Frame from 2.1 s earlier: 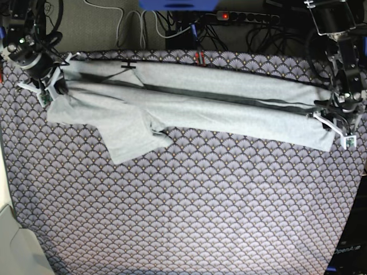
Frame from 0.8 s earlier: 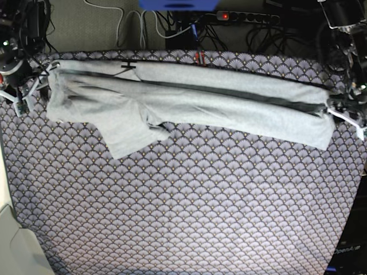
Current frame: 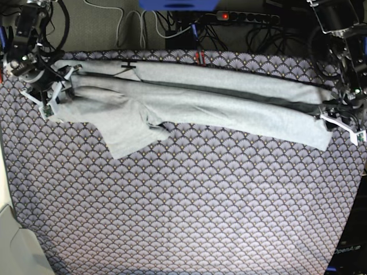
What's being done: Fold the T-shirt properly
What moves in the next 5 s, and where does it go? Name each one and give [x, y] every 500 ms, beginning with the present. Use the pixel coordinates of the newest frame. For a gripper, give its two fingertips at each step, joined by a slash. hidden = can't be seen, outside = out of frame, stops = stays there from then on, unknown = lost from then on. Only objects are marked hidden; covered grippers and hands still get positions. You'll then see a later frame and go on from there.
light grey T-shirt: [177, 101] [177, 101] [177, 101] [177, 101] [176, 101] [176, 101] [172, 102] [165, 102] [157, 102] [150, 101] [149, 101]
robot's left gripper: [341, 124]/[326, 129] [333, 120]/[318, 125] [330, 126]/[315, 130] [326, 121]/[312, 126] [318, 122]/[313, 124] [318, 123]/[315, 124] [319, 142]/[316, 143] [269, 129]/[265, 129] [199, 124]/[195, 123] [180, 119]/[176, 118] [169, 116]/[166, 115]

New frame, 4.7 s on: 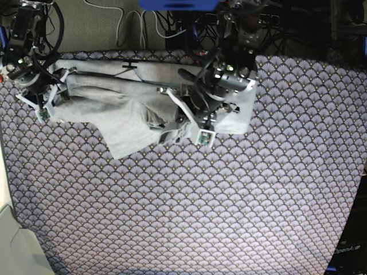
robot's left gripper: [180, 120]/[176, 119] [169, 116]/[161, 113] [168, 126]/[159, 123] [229, 119]/[221, 119] [237, 109]/[229, 108] [256, 106]/[249, 106] [258, 104]/[250, 104] [257, 103]/[250, 103] [257, 103]/[250, 103] [258, 110]/[251, 111] [259, 110]/[251, 110]
robot's right gripper: [68, 98]/[56, 104] [68, 97]/[55, 103] [67, 97]/[54, 103] [60, 110]/[47, 117] [52, 137]/[38, 144] [100, 145]/[86, 154] [109, 156]/[96, 163] [120, 148]/[109, 154] [119, 149]/[112, 153] [108, 142]/[106, 142] [96, 139]/[94, 140]

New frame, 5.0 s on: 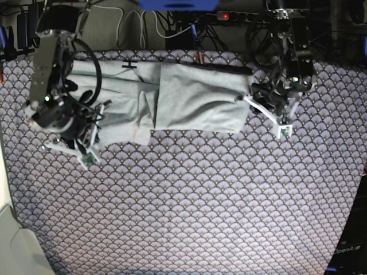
robot's left gripper: [259, 110]/[251, 110] [261, 114]/[254, 114] [262, 113]/[255, 113] [262, 112]/[255, 113] [262, 112]/[254, 112] [262, 112]/[255, 112] [262, 112]/[255, 113] [265, 123]/[258, 123] [290, 121]/[283, 122] [294, 121]/[286, 122] [294, 121]/[287, 123]
robot's right gripper: [96, 139]/[94, 140] [95, 105]/[93, 106] [80, 92]/[78, 93] [80, 85]/[79, 85] [78, 82]/[76, 83] [87, 77]/[85, 78] [88, 75]/[74, 81] [61, 101]/[45, 106] [66, 98]/[51, 102] [62, 92]/[47, 95] [72, 87]/[57, 89]

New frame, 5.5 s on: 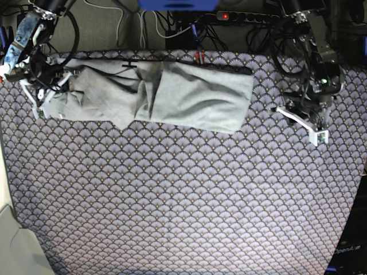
light grey T-shirt: [150, 95] [154, 95] [160, 96] [171, 97] [181, 97] [192, 96] [198, 96] [198, 94] stops
robot's left gripper: [294, 121]/[287, 122] [293, 113]/[285, 114] [307, 107]/[300, 109] [315, 101]/[308, 103] [322, 97]/[315, 99] [322, 98]/[315, 99] [322, 98]/[315, 99] [324, 100]/[317, 102] [324, 99]/[317, 101] [324, 96]/[317, 98] [321, 87]/[315, 88]
robot's right gripper: [66, 88]/[63, 88] [61, 100]/[58, 101] [93, 100]/[90, 101] [115, 109]/[112, 110] [152, 101]/[150, 103] [203, 95]/[201, 98] [219, 99]/[217, 102] [231, 101]/[228, 107] [238, 112]/[231, 124] [212, 104]/[206, 118] [226, 116]/[219, 132]

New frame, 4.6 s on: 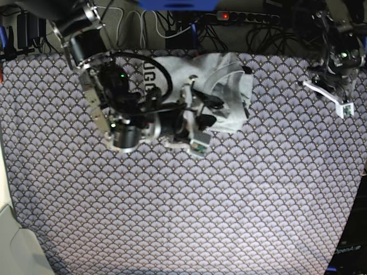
light grey T-shirt: [197, 93] [197, 93] [197, 93] [198, 95] [199, 99] [199, 101] [200, 102] [200, 102] [200, 102] [200, 102] [195, 108]
robot's left gripper: [323, 93]/[316, 94] [322, 88]/[315, 89] [322, 88]/[315, 90] [322, 89]/[315, 90] [322, 89]/[315, 91] [322, 89]/[315, 91] [322, 88]/[315, 90] [314, 101]/[303, 103] [295, 85]/[295, 85] [241, 70]/[240, 69] [237, 84]/[237, 84]
robot's right gripper: [220, 103]/[213, 117] [227, 115]/[221, 131] [227, 103]/[221, 117] [228, 113]/[227, 115] [234, 131]/[233, 132] [227, 129]/[226, 131] [237, 134]/[233, 143] [165, 152]/[158, 160] [101, 126]/[100, 127] [106, 122]/[105, 123] [106, 117]/[105, 118]

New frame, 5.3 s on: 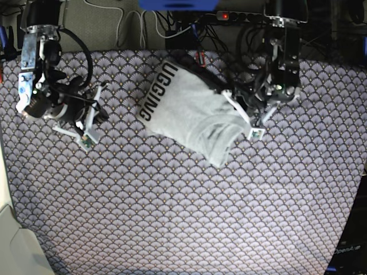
light grey T-shirt: [192, 112] [178, 125] [172, 127] [174, 128] [175, 127] stops
robot's left gripper: [231, 104]/[231, 104] [210, 140]/[210, 140] [200, 154]/[199, 154] [240, 165]/[240, 165] [302, 118]/[302, 118] [313, 99]/[313, 99] [313, 99]/[313, 100] [312, 87]/[311, 87] [311, 86]/[311, 86] [323, 97]/[322, 97] [312, 70]/[311, 70]
robot's right gripper: [106, 117]/[105, 118] [106, 125]/[106, 125] [130, 107]/[129, 107] [125, 112]/[125, 113] [165, 107]/[164, 108] [191, 86]/[191, 87] [185, 117]/[184, 118] [173, 162]/[172, 162] [168, 159]/[167, 159] [150, 158]/[149, 159] [87, 83]/[86, 84]

